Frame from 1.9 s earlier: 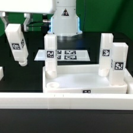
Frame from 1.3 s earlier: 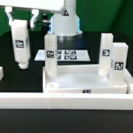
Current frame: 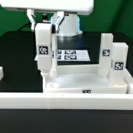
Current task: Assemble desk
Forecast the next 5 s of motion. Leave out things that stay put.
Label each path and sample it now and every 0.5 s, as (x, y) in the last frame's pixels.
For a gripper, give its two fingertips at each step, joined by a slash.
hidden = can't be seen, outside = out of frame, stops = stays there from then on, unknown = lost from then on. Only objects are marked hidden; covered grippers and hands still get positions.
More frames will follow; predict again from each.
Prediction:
white desk leg: (44, 49) (48, 54) (50, 58) (52, 61) (53, 64) (50, 64) stops
white desk top with three legs: (84, 76) (84, 76) (84, 76) (84, 76) (84, 76) (80, 77) stops
gripper: (39, 32)/(52, 33) (45, 37)/(58, 38) (45, 43)/(57, 44) (47, 44)/(60, 45) (48, 48)/(60, 49) (45, 47)/(58, 49) (40, 46)/(62, 49) (33, 41)/(61, 45) (31, 35)/(59, 38) (36, 42)/(64, 43) (35, 48)/(63, 50)

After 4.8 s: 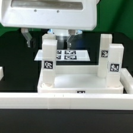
white desk leg: (49, 64) (49, 64) (47, 64) (46, 63) (46, 63) (48, 63) (49, 63) (49, 63) (49, 63) (47, 63) (46, 63)
gripper: (35, 47)/(64, 48) (34, 49)/(63, 51) (41, 50)/(54, 51) (42, 50)/(53, 51) (45, 49)/(52, 53) (49, 49)/(51, 54) (45, 47)/(56, 56) (40, 48)/(60, 55) (33, 51)/(61, 54) (31, 52)/(59, 54) (38, 53)/(51, 54)

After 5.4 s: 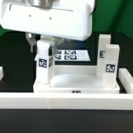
white desk leg: (45, 63) (46, 64) (48, 64) (47, 65) (47, 65) (48, 65) (48, 65) (47, 65) (47, 65) (45, 65) (44, 65)
white desk top with three legs: (77, 77) (76, 75) (75, 75) (83, 79) (83, 79) (83, 79) (83, 79) (83, 79) (82, 79) (81, 79) (80, 79)
gripper: (38, 53)/(50, 55) (39, 53)/(48, 56) (41, 53)/(46, 57) (44, 54)/(41, 57) (47, 53)/(44, 60) (43, 54)/(54, 61) (37, 55)/(60, 60) (35, 55)/(62, 58) (42, 56)/(54, 58) (42, 56)/(52, 58) (43, 56)/(47, 59)

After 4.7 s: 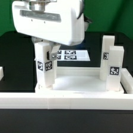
white desk leg: (45, 65) (44, 65) (44, 66) (45, 66) (45, 66) (45, 66) (44, 66) (43, 66) stops
white desk top with three legs: (80, 79) (80, 79) (80, 79) (80, 79) (80, 79) (80, 79) (80, 79) (77, 79) stops
gripper: (43, 56)/(50, 59) (44, 56)/(46, 59) (45, 56)/(45, 60) (43, 54)/(48, 62) (37, 55)/(53, 61) (32, 54)/(57, 59) (30, 55)/(58, 58) (38, 56)/(50, 58) (38, 56)/(47, 58) (41, 56)/(44, 59) (43, 56)/(43, 60)

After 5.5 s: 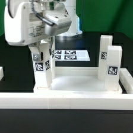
gripper: (45, 57)/(40, 60) (49, 56)/(40, 61) (48, 54)/(43, 62) (42, 53)/(50, 61) (36, 54)/(54, 59) (31, 54)/(55, 58) (38, 55)/(48, 57) (39, 55)/(47, 58) (41, 55)/(44, 58) (45, 56)/(43, 59) (44, 54)/(43, 62)

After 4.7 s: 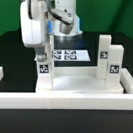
white desk leg: (44, 68) (44, 68) (44, 68) (44, 68) (44, 68) (43, 68) (41, 68) (42, 68) (43, 68) stops
white desk top with three legs: (79, 78) (79, 78) (79, 78) (79, 78) (78, 78) (76, 78) (74, 79) (75, 78) (76, 78) stops
gripper: (45, 56)/(43, 59) (40, 54)/(45, 61) (35, 54)/(52, 60) (31, 55)/(55, 59) (28, 56)/(56, 58) (33, 56)/(50, 58) (36, 56)/(48, 58) (37, 56)/(47, 58) (40, 56)/(44, 60) (42, 56)/(43, 61) (37, 55)/(48, 63)

